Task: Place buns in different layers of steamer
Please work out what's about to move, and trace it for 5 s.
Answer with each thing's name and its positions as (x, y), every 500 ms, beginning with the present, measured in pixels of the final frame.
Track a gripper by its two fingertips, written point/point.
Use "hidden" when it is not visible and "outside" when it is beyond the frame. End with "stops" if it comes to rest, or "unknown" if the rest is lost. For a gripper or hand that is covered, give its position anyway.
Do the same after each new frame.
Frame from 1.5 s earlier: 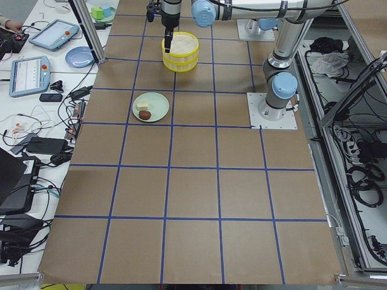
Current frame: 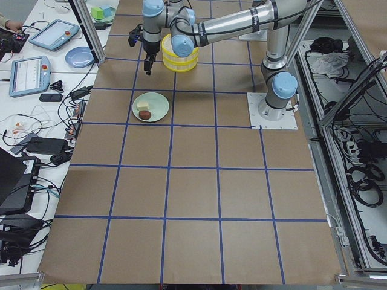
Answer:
pale yellow bun: (143, 106) (143, 106) (143, 106) (144, 101) (150, 78) (158, 60) (171, 51) (176, 51) hidden hidden hidden
yellow steamer layer: (180, 47) (182, 34) (185, 20) (188, 9) (193, 4) (197, 0) (199, 0) (198, 0) (194, 9) (187, 26) (183, 39)
robot's left gripper: (150, 73)/(155, 61) (139, 95)/(145, 84) (140, 107)/(146, 96) (143, 106)/(144, 103) (144, 89)/(145, 88) (158, 58)/(158, 57) (174, 48)/(173, 47) (179, 50)/(178, 42) (178, 52)/(177, 40) (163, 70)/(164, 58) (146, 94)/(153, 83)
robot's right gripper: (183, 38)/(183, 29) (183, 39)/(183, 37) (185, 20)/(185, 20) outside outside outside outside outside outside (185, 10)/(185, 9) (183, 32)/(183, 31)

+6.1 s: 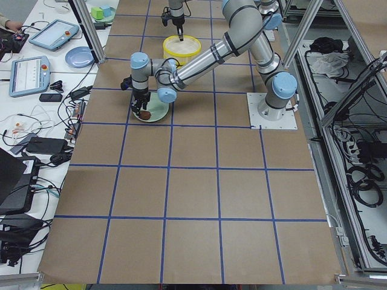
brown bun: (145, 115) (145, 115) (150, 97) (157, 76) hidden hidden hidden hidden (179, 46) stops
robot's left gripper: (139, 116)/(146, 109) (142, 116)/(143, 115) (145, 100)/(146, 99) (154, 77)/(154, 76) (166, 56)/(165, 55) (174, 43)/(174, 42) (180, 43)/(178, 39) (182, 44)/(174, 31) (173, 54)/(169, 40) (163, 59)/(163, 45) (166, 58)/(167, 45)

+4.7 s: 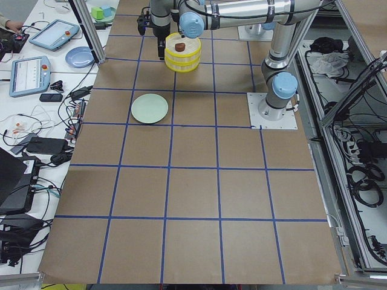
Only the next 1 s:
robot's left gripper: (162, 60)/(164, 46) (168, 57)/(170, 44) (170, 56)/(172, 43)
robot's right gripper: (185, 38)/(185, 37) (184, 37)/(184, 32) (190, 6)/outside

